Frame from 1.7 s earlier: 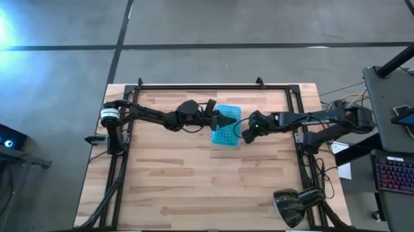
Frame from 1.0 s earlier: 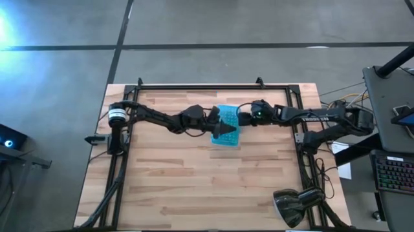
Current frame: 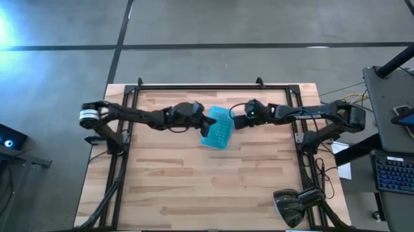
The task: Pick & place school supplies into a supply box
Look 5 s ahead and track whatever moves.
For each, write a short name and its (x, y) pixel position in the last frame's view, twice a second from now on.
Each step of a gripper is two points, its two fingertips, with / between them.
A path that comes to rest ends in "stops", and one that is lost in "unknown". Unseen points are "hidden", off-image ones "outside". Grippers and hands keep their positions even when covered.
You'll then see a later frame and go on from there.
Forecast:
blue plastic supply box: (217, 128) (215, 129) (213, 129) (211, 130) (210, 130) (209, 131) stops
robot's left gripper: (216, 120)/(216, 120) (217, 128)/(217, 128) (215, 129)/(215, 129) (215, 129)/(215, 129) (217, 128)/(217, 128) (215, 129)/(215, 129) (206, 129)/(206, 129) (204, 132)/(204, 132) (205, 132)/(205, 132) (205, 135)/(205, 135) (208, 131)/(208, 131)
robot's right gripper: (238, 122)/(238, 122) (234, 129)/(234, 129) (225, 128)/(225, 128) (226, 127)/(226, 127) (223, 130)/(223, 130) (227, 128)/(227, 128) (226, 127)/(226, 127) (224, 126)/(224, 126) (221, 128)/(221, 128) (217, 131)/(217, 131) (226, 125)/(226, 125)

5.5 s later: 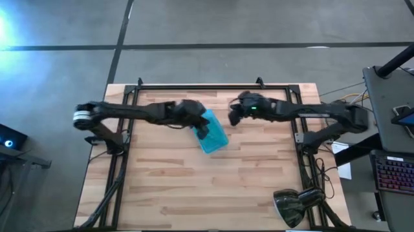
robot's left gripper: (209, 122)/(209, 122) (181, 130)/(181, 130) (169, 137)/(169, 137) (164, 131)/(164, 131) stops
robot's right gripper: (231, 107)/(231, 107) (252, 119)/(252, 119) (271, 119)/(271, 119) (281, 113)/(281, 113) (264, 120)/(264, 120) (263, 125)/(263, 125) stops

